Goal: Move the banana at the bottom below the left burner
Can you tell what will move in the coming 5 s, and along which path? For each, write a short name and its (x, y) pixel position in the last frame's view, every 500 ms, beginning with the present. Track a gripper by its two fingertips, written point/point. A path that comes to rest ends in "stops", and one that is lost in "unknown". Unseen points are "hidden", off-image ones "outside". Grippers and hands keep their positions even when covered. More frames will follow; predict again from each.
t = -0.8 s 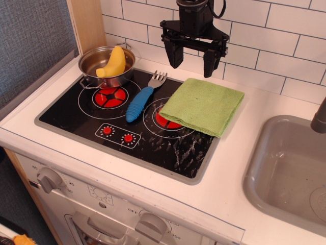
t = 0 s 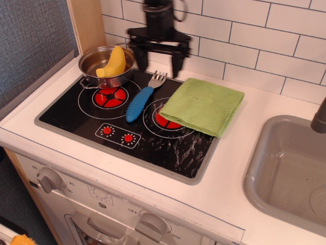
yellow toy banana: (115, 64) (115, 64) (115, 64) (112, 64) (111, 64) (111, 66) (105, 81) (99, 95) (93, 110) (100, 113) (101, 114)
black robot gripper: (143, 71)/(175, 78) (98, 55)/(131, 57) (85, 55)/(117, 56) (91, 70)/(124, 71) (98, 71)/(124, 72) (99, 73)/(123, 74) (93, 89)/(118, 91) (86, 105)/(113, 107) (79, 121)/(108, 124) (82, 123)/(116, 127) (89, 106)/(126, 110)

